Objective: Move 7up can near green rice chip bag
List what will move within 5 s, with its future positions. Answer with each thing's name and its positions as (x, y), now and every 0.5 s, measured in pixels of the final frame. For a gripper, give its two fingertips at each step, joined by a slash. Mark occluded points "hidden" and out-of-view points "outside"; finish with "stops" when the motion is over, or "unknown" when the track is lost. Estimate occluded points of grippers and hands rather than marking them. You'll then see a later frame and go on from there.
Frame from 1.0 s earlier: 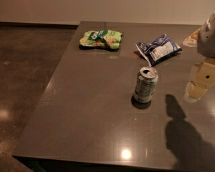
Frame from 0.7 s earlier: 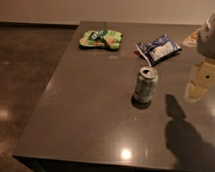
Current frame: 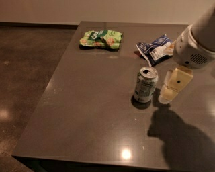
7up can: (146, 85) (146, 85) (146, 85) (145, 83) (140, 77) (131, 68) (116, 57) (111, 54) (106, 50) (105, 45) (105, 44)
robot gripper: (163, 101)/(165, 52) (150, 99)/(153, 55) (140, 96)/(144, 59) (136, 88)/(138, 67) (130, 80)/(132, 63) (121, 70)/(123, 55) (106, 57)/(109, 43) (101, 52)/(104, 40) (96, 48)/(100, 36) (96, 43)/(100, 33) (96, 43)/(100, 32)

